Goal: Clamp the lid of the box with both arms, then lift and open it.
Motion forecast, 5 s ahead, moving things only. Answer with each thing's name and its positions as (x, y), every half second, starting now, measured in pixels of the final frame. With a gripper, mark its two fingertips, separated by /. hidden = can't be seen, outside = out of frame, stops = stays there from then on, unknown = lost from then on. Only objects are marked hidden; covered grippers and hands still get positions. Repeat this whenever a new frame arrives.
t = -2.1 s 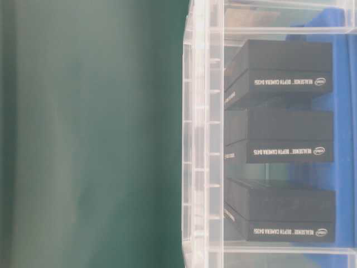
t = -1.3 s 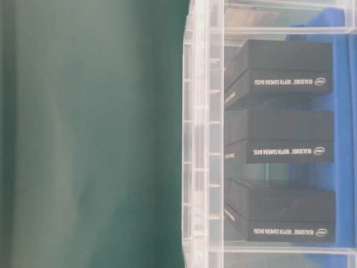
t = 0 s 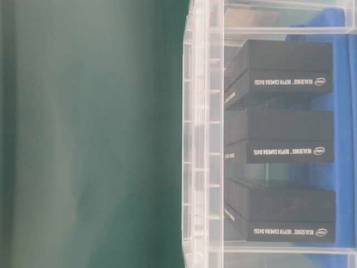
clear plastic box lid: (194, 137) (194, 137) (194, 137) (194, 137) (194, 137) (194, 137) (194, 137) (194, 137) (191, 137) (176, 136) (158, 136)
right gripper: outside outside outside outside outside outside (231, 3)/(221, 3) (232, 4)/(223, 4) (228, 4)/(219, 4) (211, 3)/(203, 3) (195, 3)/(189, 3)

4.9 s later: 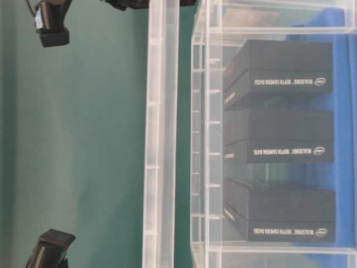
clear plastic box lid: (160, 136) (148, 136) (137, 136) (127, 136) (127, 138) (135, 139) (162, 141) (265, 139) (332, 137) (346, 138) (350, 138)

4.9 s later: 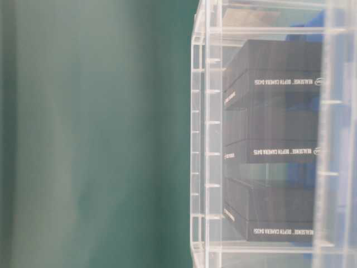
left gripper: outside outside outside outside outside outside outside (6, 250)/(2, 248) (26, 250)/(21, 247) (45, 250)/(39, 247) (61, 255)/(55, 252)
right gripper: outside outside outside outside outside outside outside (25, 18)/(18, 22) (45, 18)/(38, 21) (64, 18)/(58, 21) (82, 17)/(76, 20)

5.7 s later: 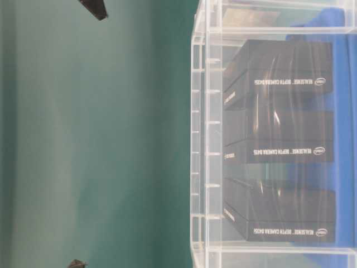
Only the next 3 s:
right gripper: (106, 17)/(100, 20) (109, 16)/(103, 19) (111, 16)/(105, 19) (112, 16)/(106, 19) (112, 16)/(106, 19) (113, 16)/(107, 20) (115, 16)/(109, 20)

